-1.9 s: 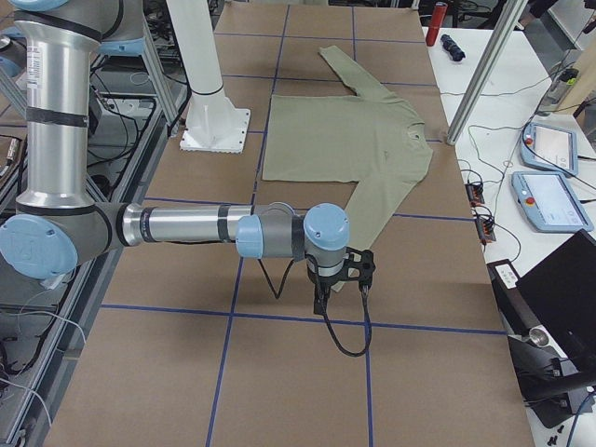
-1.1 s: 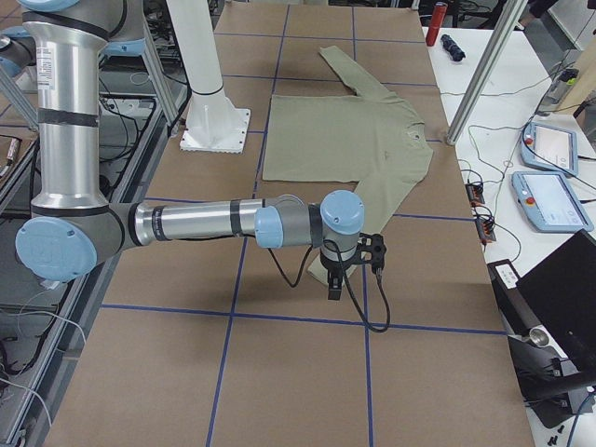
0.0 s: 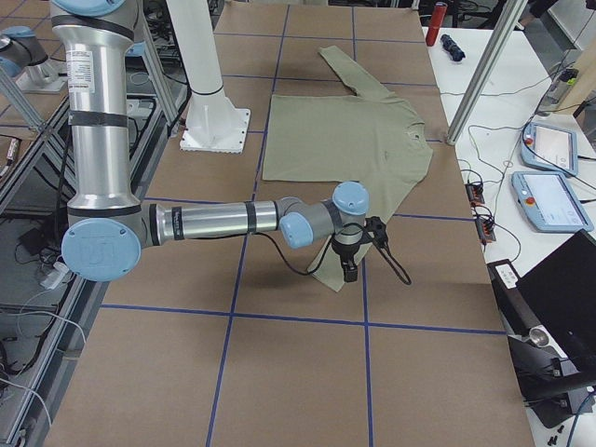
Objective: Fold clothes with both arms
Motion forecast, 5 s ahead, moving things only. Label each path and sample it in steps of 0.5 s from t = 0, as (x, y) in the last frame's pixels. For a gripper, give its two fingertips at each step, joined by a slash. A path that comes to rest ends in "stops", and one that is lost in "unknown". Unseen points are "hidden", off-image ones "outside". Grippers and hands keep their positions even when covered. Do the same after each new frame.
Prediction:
robot's right gripper: (339, 255)/(347, 280) (337, 276)/(345, 301) (343, 263)/(349, 288) (337, 264)/(343, 289) (326, 266)/(331, 292) (323, 266)/(328, 291) (322, 268)/(327, 291) (323, 274)/(325, 287) (324, 276)/(325, 277) (328, 266)/(328, 267) (351, 221)/(351, 222)

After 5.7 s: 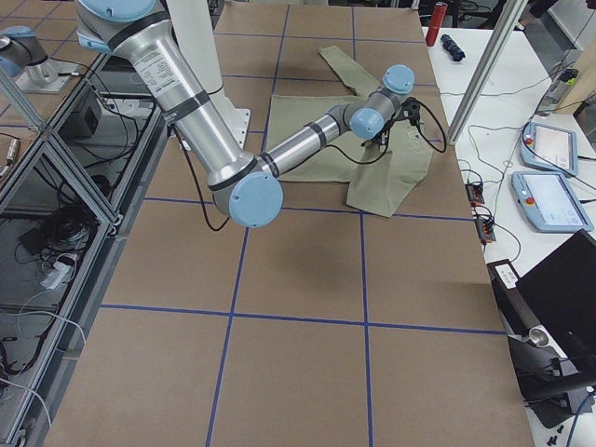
robot's left gripper: outside outside outside outside outside outside outside outside (353, 2)/(350, 10) (347, 20)/(347, 27) (339, 29)/(343, 35)
robot's right gripper: (374, 141)/(374, 142) (389, 100)/(389, 101) (382, 71)/(382, 72) (362, 71)/(362, 72) (360, 85)/(360, 86) (360, 87)/(361, 87) (355, 72)/(361, 84) (357, 67)/(361, 83) (361, 79)/(364, 95) (364, 96)/(367, 113) (362, 113)/(367, 130)

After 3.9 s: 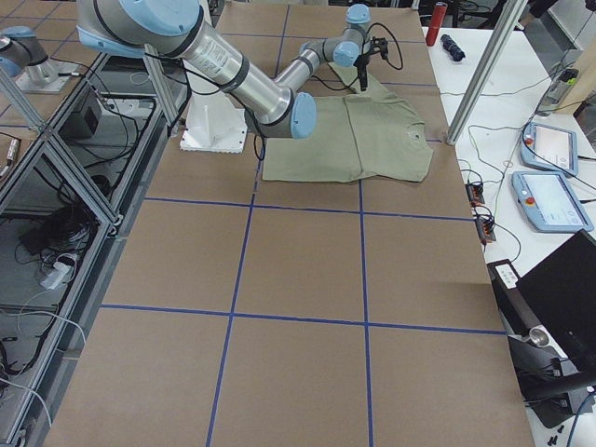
robot's left gripper: outside/(351, 7) (348, 17)/(347, 24) (342, 27)/(344, 33) (333, 37)/(337, 44) (329, 39)/(333, 47) (328, 40)/(331, 48) (326, 42)/(330, 50) stops
robot's right gripper: (360, 75)/(363, 90) (363, 93)/(366, 109) (364, 109)/(368, 126) (356, 124)/(361, 142) (352, 128)/(357, 146) stops

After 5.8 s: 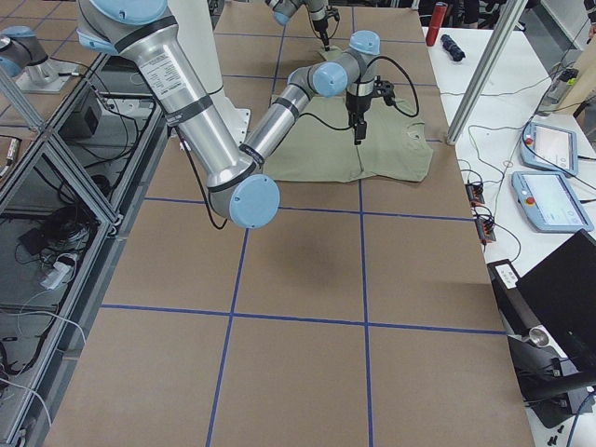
robot's left gripper: (327, 49)/(327, 50) (327, 49)/(327, 50) (332, 54)/(332, 54) (350, 62)/(350, 62) (364, 62)/(365, 62) (381, 73)/(381, 73) (371, 99)/(371, 99) (367, 121)/(367, 121) (358, 145)/(359, 145) (355, 144)/(364, 146) (352, 137)/(361, 140)
robot's right gripper: (351, 126)/(357, 144) (351, 128)/(357, 146) (345, 135)/(350, 154) (337, 153)/(341, 173) (332, 165)/(335, 185) (331, 167)/(334, 187) (330, 169)/(332, 189) (329, 168)/(331, 189) (330, 167)/(332, 188) (330, 165)/(332, 185) (329, 162)/(331, 183)

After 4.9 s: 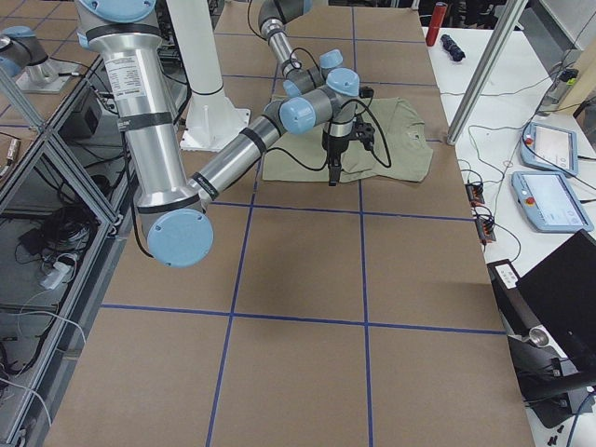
robot's left gripper: (353, 140)/(363, 142) (343, 115)/(350, 120) (328, 81)/(330, 87) (319, 66)/(319, 73) (314, 65)/(314, 72) stops
robot's right gripper: (330, 164)/(332, 184) (321, 151)/(321, 171) (302, 147)/(301, 165) (285, 151)/(283, 168) (272, 160)/(270, 176) (265, 166)/(264, 182) (264, 168)/(263, 184) (264, 170)/(262, 186) (263, 174)/(262, 185) (262, 179)/(262, 180) (262, 172)/(262, 173)

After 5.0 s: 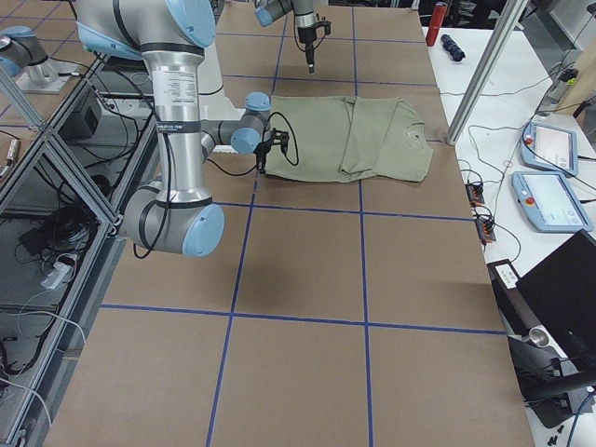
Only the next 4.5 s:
olive green long-sleeve shirt: (345, 139) (345, 138) (346, 138) (346, 138) (346, 138) (346, 138) (346, 138) (339, 136) (330, 134) (320, 131)
robot's left gripper: (312, 67)/(311, 73) (284, 83)/(286, 91) (268, 90)/(270, 100) (273, 91)/(276, 101) (276, 92)/(278, 103) (276, 95)/(278, 103) (276, 99)/(276, 102) (277, 99)/(277, 100) (275, 90)/(275, 91) (252, 78)/(252, 78)
robot's right gripper: (262, 172)/(262, 173) (263, 166)/(263, 167) (264, 164)/(264, 165) (265, 165)/(265, 165) (266, 165)/(266, 166) (266, 165)/(266, 166) (267, 165)/(266, 166) (268, 163)/(268, 164) (264, 157)/(264, 158) (244, 150)/(244, 151)

